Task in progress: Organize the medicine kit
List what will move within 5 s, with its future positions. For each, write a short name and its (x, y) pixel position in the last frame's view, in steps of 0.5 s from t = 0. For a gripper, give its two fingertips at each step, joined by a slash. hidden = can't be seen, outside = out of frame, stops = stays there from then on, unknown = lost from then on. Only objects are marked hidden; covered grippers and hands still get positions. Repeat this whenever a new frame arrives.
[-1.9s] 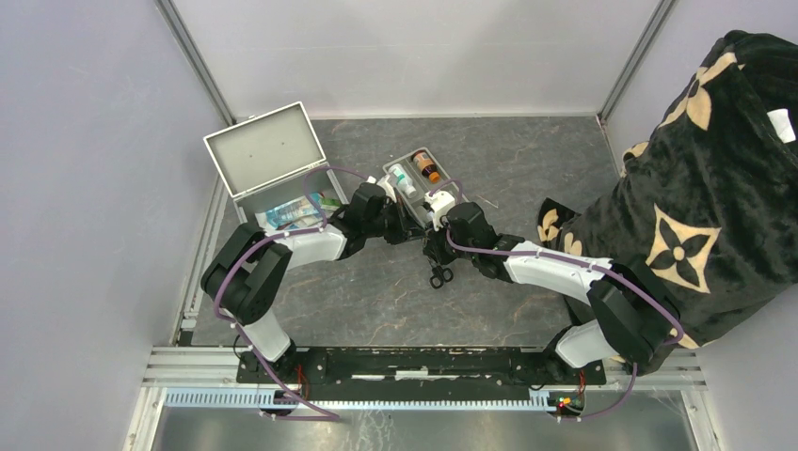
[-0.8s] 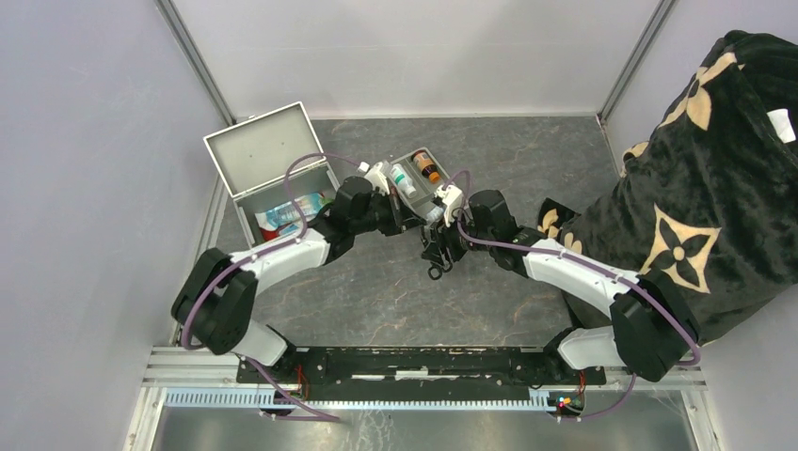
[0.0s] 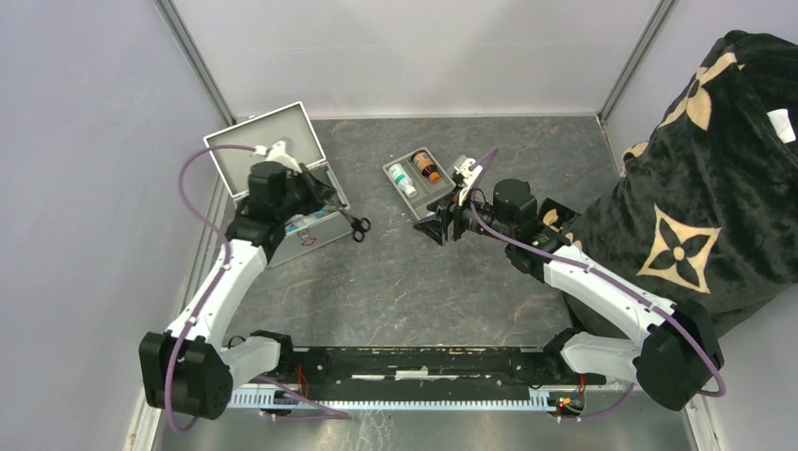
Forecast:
black-handled scissors: (354, 223) (325, 215) (297, 209) (291, 207) (291, 207) (291, 207) hidden hidden (334, 238) stops
silver metal medicine case: (279, 184) (279, 184) (279, 184) (279, 184) (279, 184) (281, 186) (291, 194) (314, 210) (324, 217) stops
robot's left gripper: (335, 190)/(335, 190) (279, 173)/(279, 173) (272, 194)/(284, 179) (291, 177)/(311, 162) (313, 182)/(342, 169) (334, 192)/(364, 183) (363, 208)/(394, 204) (398, 230)/(426, 234) (382, 218)/(414, 225) (299, 221)/(330, 206) (284, 242)/(315, 225)
robot's right gripper: (414, 224)/(426, 207) (416, 231)/(428, 215) (416, 234)/(428, 218) (417, 236)/(431, 220) (419, 240)/(433, 224) (433, 227)/(453, 214) (466, 217)/(491, 211) (468, 205)/(490, 200) (441, 188)/(455, 183) (425, 181)/(430, 178) (425, 188)/(429, 186)

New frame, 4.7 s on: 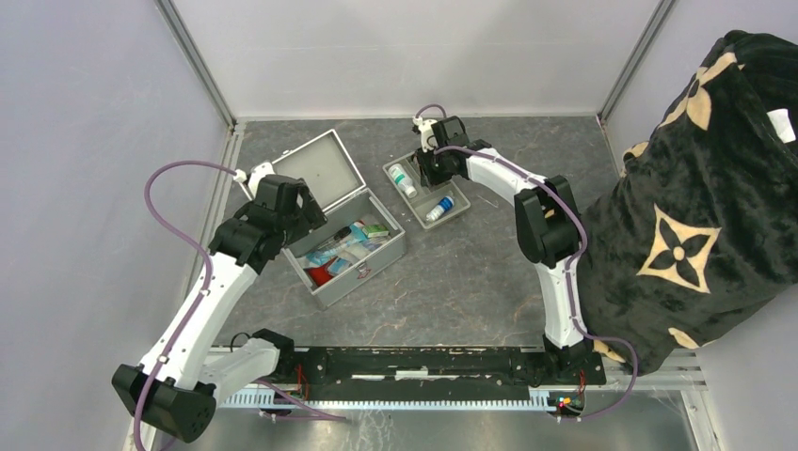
black-handled scissors: (334, 238) (334, 238) (334, 238) (334, 238) (346, 227) (366, 206) (382, 192) hidden hidden hidden hidden
silver metal medicine case: (324, 217) (324, 217) (324, 217) (324, 217) (338, 206) (364, 185) (381, 171) (430, 173) (440, 175) stops
grey divided tray: (425, 188) (426, 188) (431, 189) (455, 195) (468, 194) (482, 193) (491, 200) (479, 210) (470, 200) (452, 174) (440, 182)
white bottle with green label: (403, 181) (403, 181) (408, 181) (435, 182) (447, 178) (458, 179) (465, 196) (456, 210) (448, 200) (434, 181) (423, 192)
brown bottle with orange cap: hidden hidden hidden hidden hidden (479, 163) (491, 179) (477, 190) (467, 179) (446, 159) (433, 172)
blue and white bottle: (439, 209) (440, 209) (445, 210) (467, 219) (480, 219) (495, 222) (509, 233) (506, 241) (502, 225) (489, 190) (477, 193)
robot's left gripper: (288, 232)/(319, 214) (281, 248)/(312, 230) (281, 255)/(313, 237) (286, 255)/(317, 239) (298, 245)/(329, 235) (316, 209)/(340, 206) (333, 182)/(356, 185) (384, 168)/(403, 178) (368, 139)/(394, 141) (320, 173)/(350, 166) (296, 186)/(328, 177)
robot's right gripper: (423, 183)/(428, 181) (424, 188)/(427, 186) (425, 186)/(425, 186) (450, 196)/(450, 196) (461, 190)/(461, 190) (474, 188)/(474, 188) (482, 194)/(482, 194) (471, 208)/(471, 208) (467, 201)/(467, 201) (446, 172)/(446, 172) (433, 181)/(433, 181)

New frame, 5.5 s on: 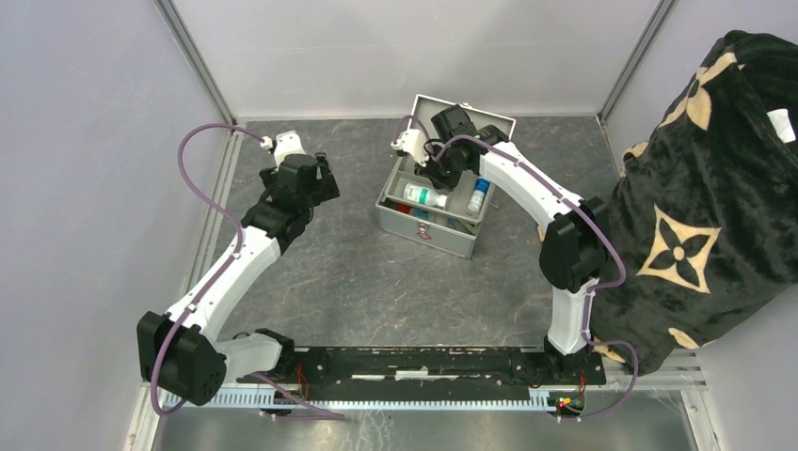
silver metal medicine case: (444, 176) (444, 176) (444, 175) (444, 174) (444, 174) (444, 174) (440, 175) (437, 176) (431, 184) (427, 198) (425, 205)
grey divided tray: (440, 186) (437, 193) (436, 195) (435, 196) (435, 196) (435, 196) (433, 197) (430, 198) (429, 198) hidden hidden
white bottle with green label: (425, 196) (421, 202) (420, 204) (419, 204) (420, 201) (420, 201) (417, 202) (413, 204) (411, 204) hidden hidden
blue and white bottle: (478, 196) (472, 202) (471, 206) (470, 209) (470, 209) (470, 209) (467, 210) (464, 210) (463, 211) hidden hidden
robot's left gripper: (292, 191)/(326, 180) (292, 191)/(327, 180) (293, 192)/(328, 181) (293, 192)/(328, 181) (293, 192)/(328, 181) (310, 196)/(343, 188) (321, 196)/(354, 190) (324, 197)/(356, 192) (321, 197)/(354, 191) (298, 189)/(333, 179) (321, 212)/(352, 202)
robot's right gripper: (435, 185)/(435, 185) (430, 194)/(430, 194) (431, 201)/(431, 201) (430, 197)/(436, 186) (452, 153)/(465, 142) (534, 133)/(550, 134) (511, 139)/(519, 141) (499, 120)/(502, 121) (482, 124)/(482, 122) (466, 136)/(470, 133) (474, 156)/(485, 154)

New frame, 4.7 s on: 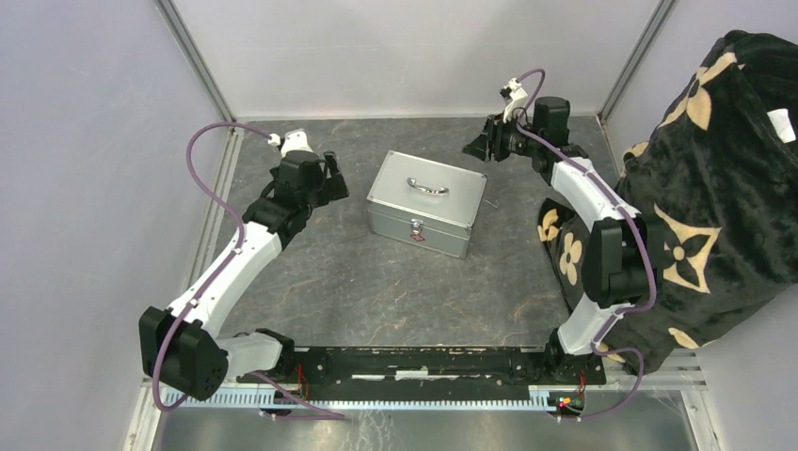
robot's left gripper: (307, 191)/(341, 181) (331, 230)/(361, 221) (347, 217)/(378, 210) (352, 193)/(383, 187) (330, 198)/(360, 187) (361, 212)/(377, 198) (377, 221)/(383, 206) (388, 231)/(389, 212) (393, 224)/(392, 205) (395, 220)/(394, 201) (396, 218)/(394, 203)
robot's right gripper: (465, 149)/(473, 145) (469, 157)/(480, 154) (468, 183)/(478, 180) (463, 220)/(473, 215) (474, 192)/(497, 185) (464, 195)/(486, 187) (461, 198)/(482, 190) stops

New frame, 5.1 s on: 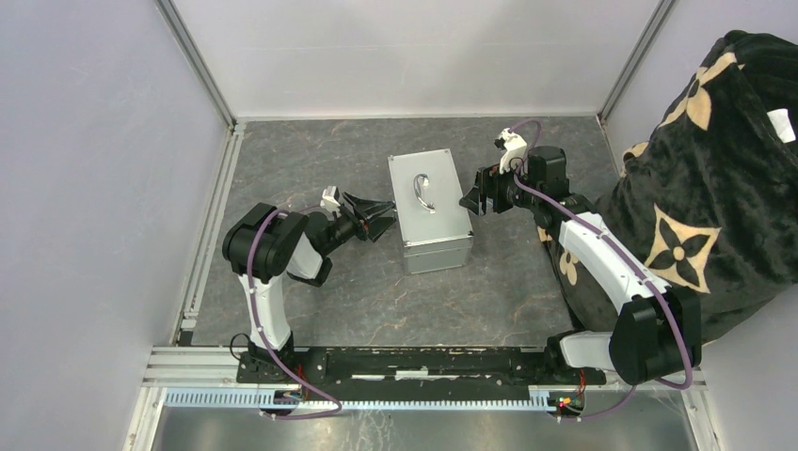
robot's left gripper: (396, 217)/(394, 203) (395, 217)/(394, 205) (396, 219)/(395, 208) (395, 220)/(395, 210) (396, 220)/(395, 212) (393, 223)/(392, 215) (381, 227)/(380, 219) (396, 238)/(396, 233) (395, 233)/(395, 228) (395, 219)/(395, 214) (392, 218)/(392, 213)
robot's right gripper: (461, 201)/(482, 193) (460, 202)/(481, 193) (459, 203)/(480, 194) (460, 202)/(480, 194) (458, 204)/(469, 200) (454, 204)/(465, 200) (455, 203)/(463, 199) (453, 201)/(459, 198) (454, 202)/(458, 200) stops

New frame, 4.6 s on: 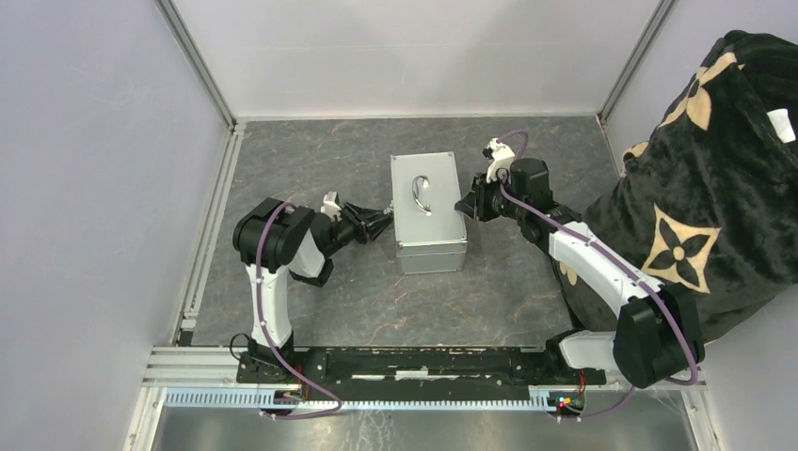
silver metal medicine case: (429, 213) (426, 213) (420, 216) (417, 217) (418, 216) (419, 216) (419, 216) (419, 216) (417, 213) (408, 205) (426, 204)
robot's left gripper: (395, 217)/(394, 212) (392, 217)/(392, 212) (385, 210)/(385, 206) (383, 211)/(382, 206) (381, 213)/(382, 209) (365, 207)/(370, 203) (350, 164)/(363, 157) (385, 129)/(398, 126) (397, 155)/(409, 152) (367, 170)/(380, 167) (376, 215)/(391, 215)
robot's right gripper: (455, 207)/(459, 206) (454, 207)/(457, 206) (449, 211)/(451, 210) (447, 212)/(449, 211) (449, 208)/(451, 208) (461, 205)/(461, 204) (453, 227)/(453, 227) (443, 274)/(443, 274) (443, 254)/(443, 254) (460, 221)/(460, 221) (470, 161)/(470, 161)

